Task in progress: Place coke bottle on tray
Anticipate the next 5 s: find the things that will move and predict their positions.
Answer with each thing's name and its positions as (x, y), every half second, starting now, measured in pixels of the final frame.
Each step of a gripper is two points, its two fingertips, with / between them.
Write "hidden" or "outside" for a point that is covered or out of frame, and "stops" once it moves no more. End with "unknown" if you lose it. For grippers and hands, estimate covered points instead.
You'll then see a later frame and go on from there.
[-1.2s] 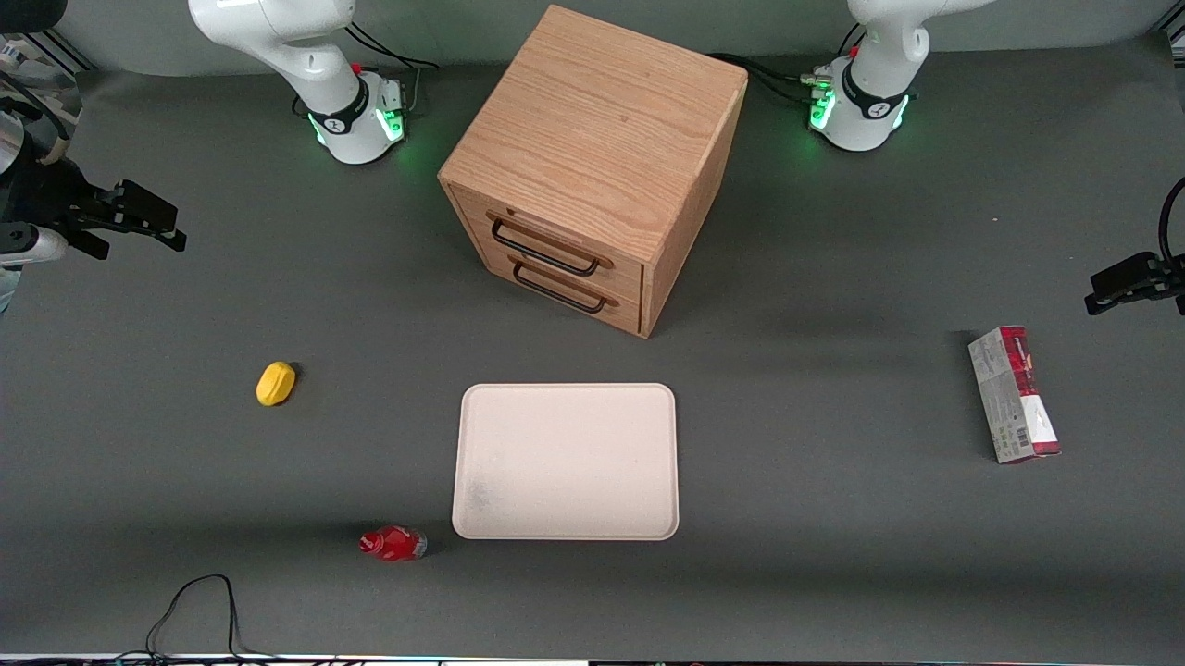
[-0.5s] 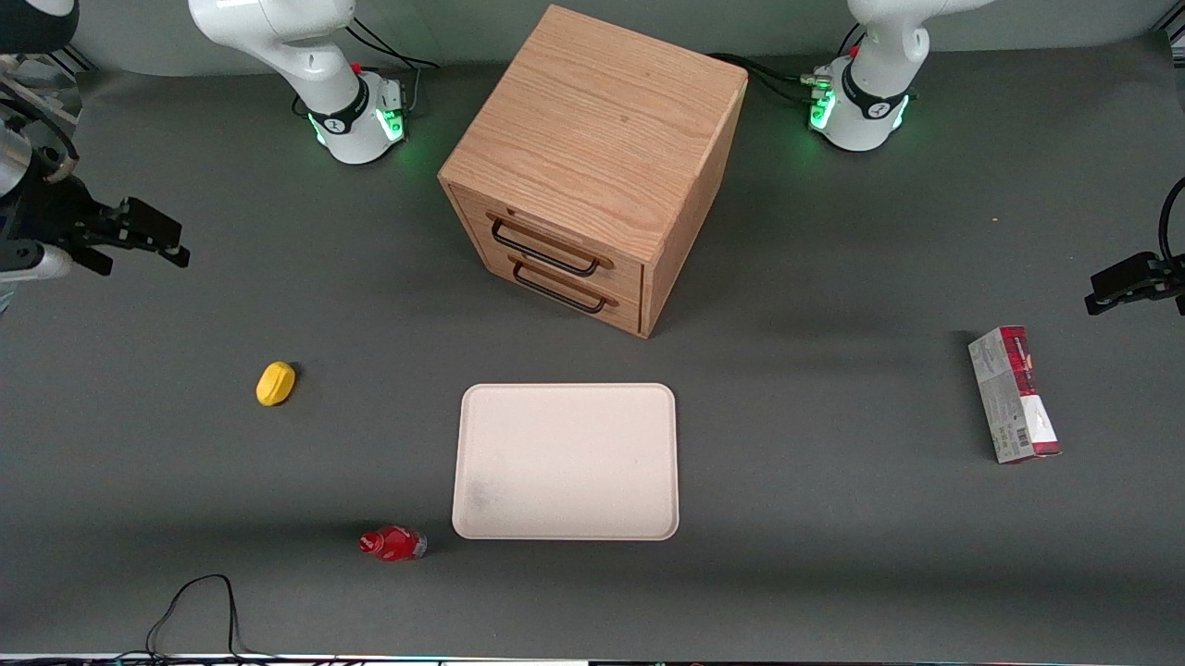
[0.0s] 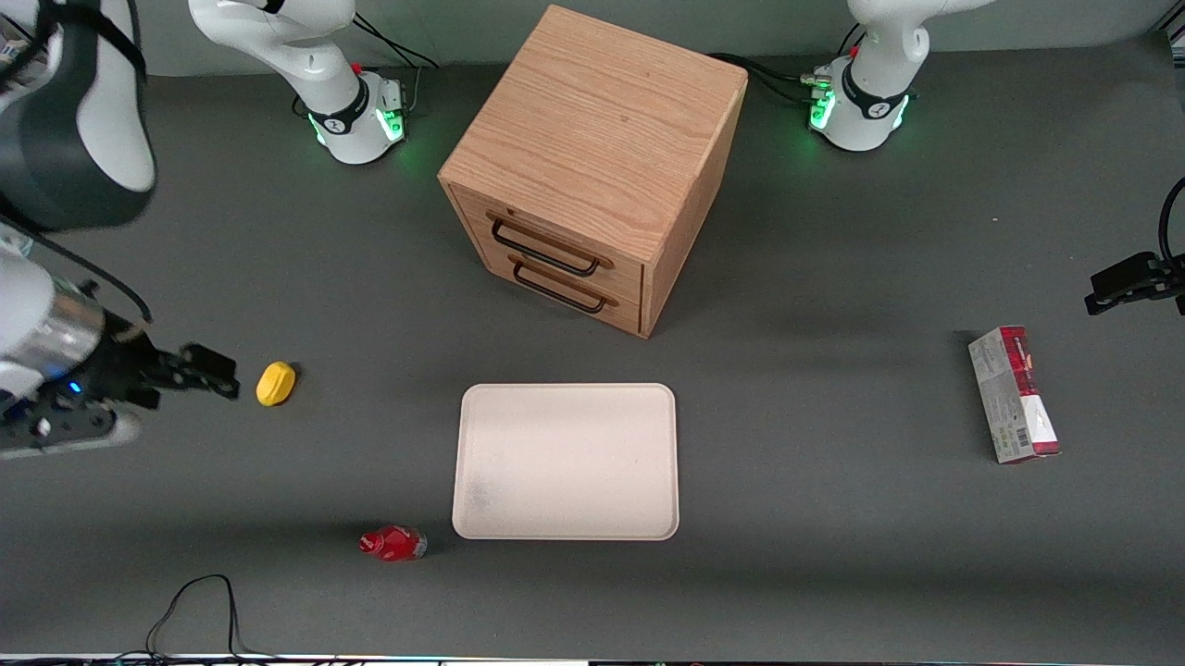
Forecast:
red coke bottle: (392, 544) (392, 544) (392, 544) (392, 544) (392, 544) (383, 539) (350, 523) (358, 488) (420, 475) (475, 475) (472, 478)
gripper: (163, 401)/(236, 392) (272, 504)/(335, 495) (323, 539)/(382, 527) (340, 547)/(398, 534) (353, 554)/(406, 543) (369, 549)/(391, 545) (332, 537)/(356, 534) (294, 487)/(321, 487) (411, 459)/(436, 461) (452, 476)/(474, 477) (453, 479)/(474, 480)

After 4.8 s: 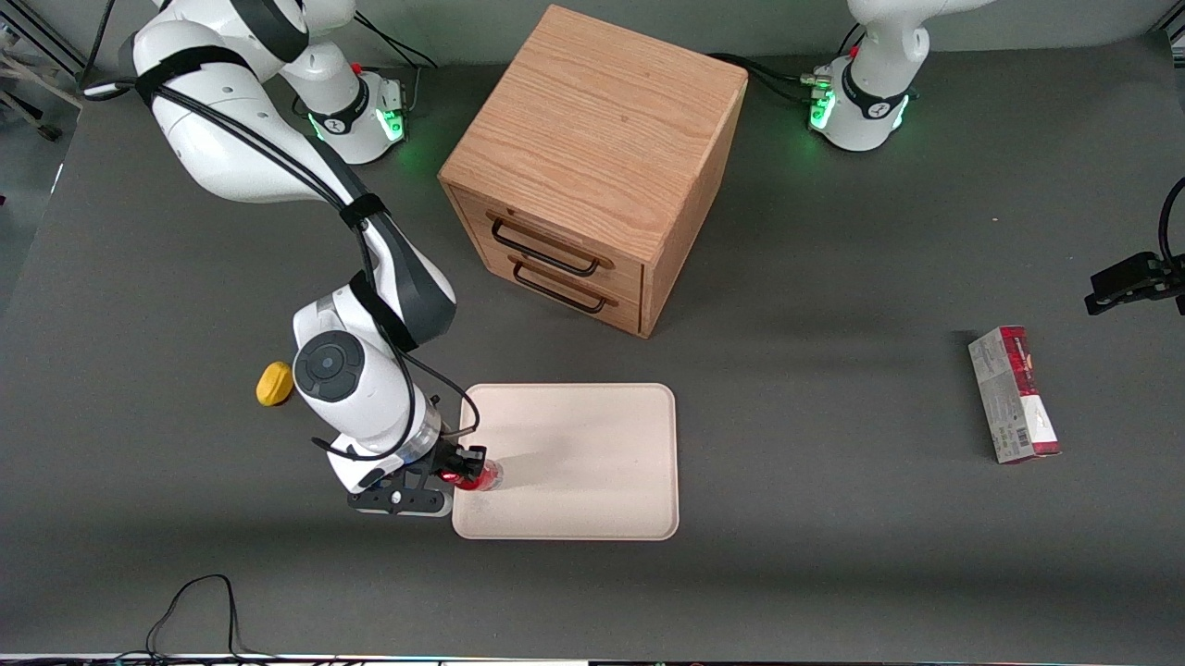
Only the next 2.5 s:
gripper: (452, 477)/(473, 478) (448, 483)/(471, 484) (425, 489)/(474, 490) (357, 469)/(421, 464) (189, 362)/(260, 351) (104, 250)/(177, 243)

